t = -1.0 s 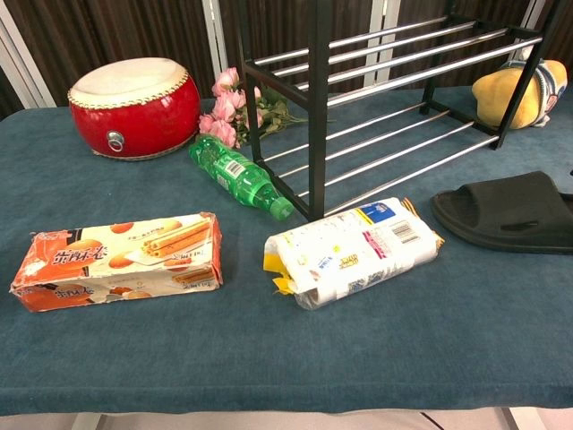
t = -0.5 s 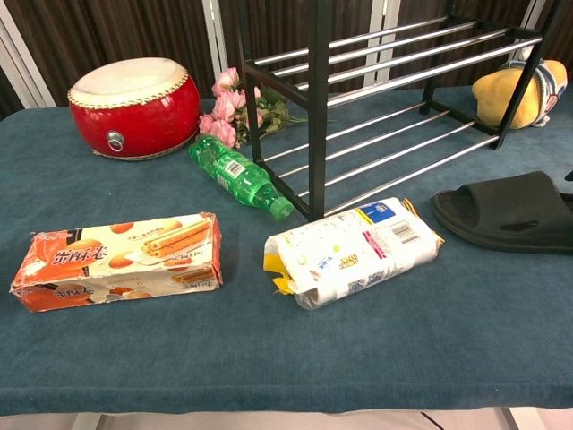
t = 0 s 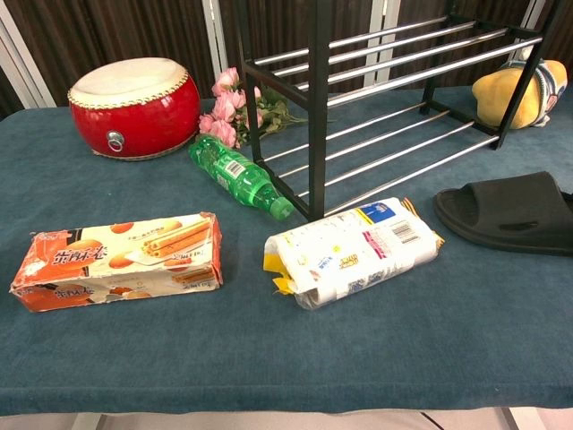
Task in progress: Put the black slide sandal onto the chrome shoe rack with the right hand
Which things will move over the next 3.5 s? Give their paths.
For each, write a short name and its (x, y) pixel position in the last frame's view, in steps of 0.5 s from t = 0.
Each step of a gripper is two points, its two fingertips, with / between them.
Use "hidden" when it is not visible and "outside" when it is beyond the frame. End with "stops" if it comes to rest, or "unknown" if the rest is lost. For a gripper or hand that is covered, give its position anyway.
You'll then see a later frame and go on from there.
black slide sandal: (528, 217) (540, 133) (487, 124) (435, 116) (415, 113) (398, 128) stops
right gripper: outside outside (510, 162)/(513, 126) (452, 151)/(464, 119) (433, 145)/(450, 114) (431, 146)/(447, 108) (451, 154)/(457, 102) outside

